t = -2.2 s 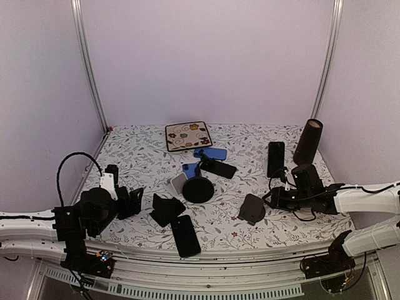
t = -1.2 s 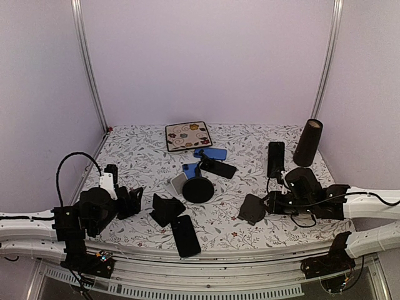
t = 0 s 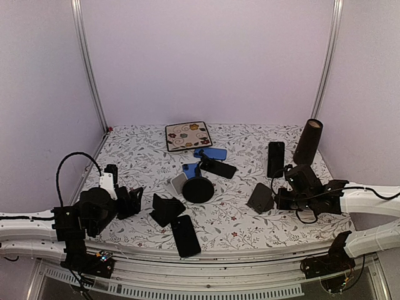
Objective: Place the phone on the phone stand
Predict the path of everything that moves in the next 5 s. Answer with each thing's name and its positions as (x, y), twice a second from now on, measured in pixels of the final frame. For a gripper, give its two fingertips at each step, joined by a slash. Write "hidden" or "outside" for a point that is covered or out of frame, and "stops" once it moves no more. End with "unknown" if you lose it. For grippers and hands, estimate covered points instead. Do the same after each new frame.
dark grey phone stand with round base: (261, 198) (261, 198) (261, 198) (261, 198) (261, 198) (261, 198) (261, 198) (261, 198) (261, 198) (256, 192) (252, 187)
robot's right gripper: (275, 198)/(278, 198) (267, 192)/(274, 193) (267, 184)/(290, 192) (266, 177)/(291, 184) (259, 186)/(284, 194) (253, 182)/(277, 194) (256, 186)/(277, 199) (254, 187)/(274, 199) (256, 189)/(271, 197) (251, 188)/(268, 191) (245, 179)/(261, 176)

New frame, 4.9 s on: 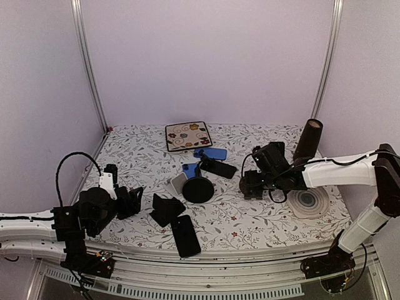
black phone: (123, 204) (123, 204) (123, 204) (123, 204) (123, 204) (123, 204) (123, 204) (124, 202) (127, 189) (131, 176) (155, 157)
robot's left gripper: (119, 186)/(142, 189) (119, 187)/(143, 190) (120, 187)/(143, 190) (120, 187)/(143, 191) (113, 189)/(135, 184) (105, 201)/(126, 193) (111, 203)/(133, 196) (115, 203)/(131, 197) (117, 196)/(133, 191) (121, 178)/(138, 174) (148, 148)/(166, 149)
robot's right gripper: (245, 180)/(261, 179) (247, 183)/(262, 180) (242, 182)/(263, 180) (244, 178)/(267, 176) (245, 153)/(268, 153) (240, 147)/(260, 146) (237, 144)/(256, 143) (236, 145)/(255, 145) (235, 145)/(255, 147) (229, 149)/(247, 151) (220, 148)/(234, 153)

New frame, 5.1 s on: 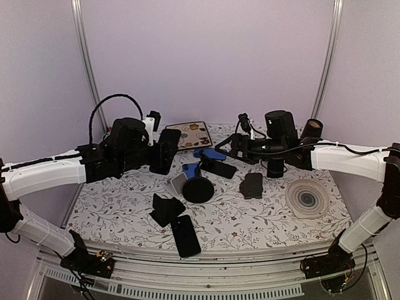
black phone: (165, 151) (197, 160) (206, 164) (209, 164) (217, 164) (224, 168) (225, 172) (226, 174) (223, 170) (224, 169) (234, 172)
robot's left gripper: (158, 146)/(177, 149) (191, 152)/(208, 161) (201, 155)/(218, 166) (197, 155)/(219, 168) (199, 163)/(215, 175) (207, 174)/(214, 183) (215, 185)/(217, 189) (218, 190)/(219, 190) (215, 185)/(216, 186) (216, 183)/(217, 184) (227, 187)/(227, 188)
robot's right gripper: (216, 148)/(230, 154) (212, 146)/(220, 153) (214, 151)/(215, 152) (216, 152)/(217, 153) (225, 148)/(226, 148) (231, 153)/(231, 153) (232, 157)/(231, 156) (233, 156)/(234, 148) (240, 142)/(254, 139) (242, 144)/(259, 149) (233, 152)/(252, 158)

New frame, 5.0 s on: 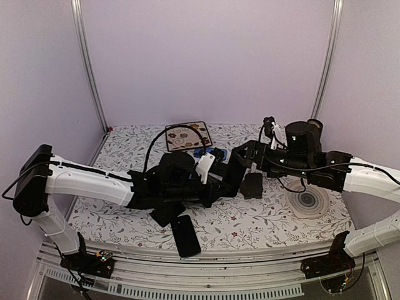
black phone: (235, 172) (242, 175) (246, 177) (252, 174) (255, 176) (254, 178) stops
robot's left gripper: (229, 187)/(230, 188) (235, 188)/(236, 189) (224, 181)/(243, 192) (200, 176)/(223, 185) (183, 173)/(206, 179) (179, 175)/(202, 180) (178, 174)/(200, 179) (177, 176)/(200, 181) (177, 176)/(200, 181) (175, 177)/(198, 181) (168, 175)/(191, 178)
robot's right gripper: (232, 152)/(252, 158) (237, 153)/(252, 159) (240, 158)/(256, 163) (247, 153)/(266, 156) (250, 158)/(269, 159) (247, 162)/(265, 162) (246, 165)/(264, 165) (245, 165)/(265, 166) (242, 163)/(267, 164) (242, 156)/(267, 158) (242, 153)/(267, 153)

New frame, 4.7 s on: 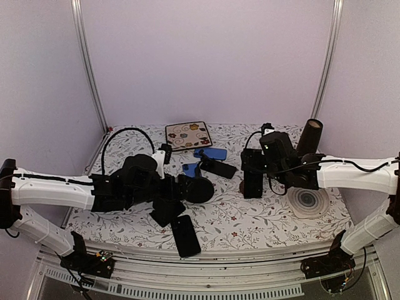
white phone stand: (177, 184) (177, 184) (177, 184) (177, 182) (171, 177) (168, 173) stops
robot's left gripper: (172, 177)/(194, 180) (163, 175)/(186, 177) (159, 183)/(181, 185) (158, 185)/(179, 185) (148, 178)/(169, 176) (145, 174)/(165, 171) (141, 175)/(161, 172) (141, 175)/(163, 173) (143, 187)/(166, 186) (145, 198)/(168, 198) (148, 202)/(171, 204)

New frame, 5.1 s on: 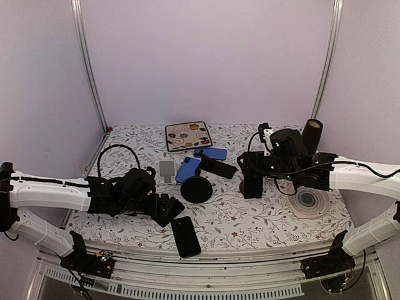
black folding phone stand: (166, 210) (166, 210) (166, 210) (167, 211) (164, 209) (160, 208) (156, 207) stops
robot's left gripper: (148, 203)/(171, 205) (152, 199)/(174, 205) (160, 198)/(178, 208) (162, 199)/(176, 207) (158, 197)/(173, 204) (145, 199)/(162, 203) (144, 199)/(162, 199) (145, 199)/(166, 198) (145, 199)/(169, 199) (147, 193)/(171, 194) (148, 187)/(172, 188)
robot's right gripper: (238, 159)/(262, 158) (238, 160)/(262, 158) (238, 161)/(262, 159) (239, 162)/(263, 160) (241, 161)/(264, 159) (240, 162)/(264, 159) (240, 162)/(264, 159) (240, 162)/(264, 160) (240, 162)/(263, 160) (237, 161)/(260, 158) (221, 153)/(245, 151)

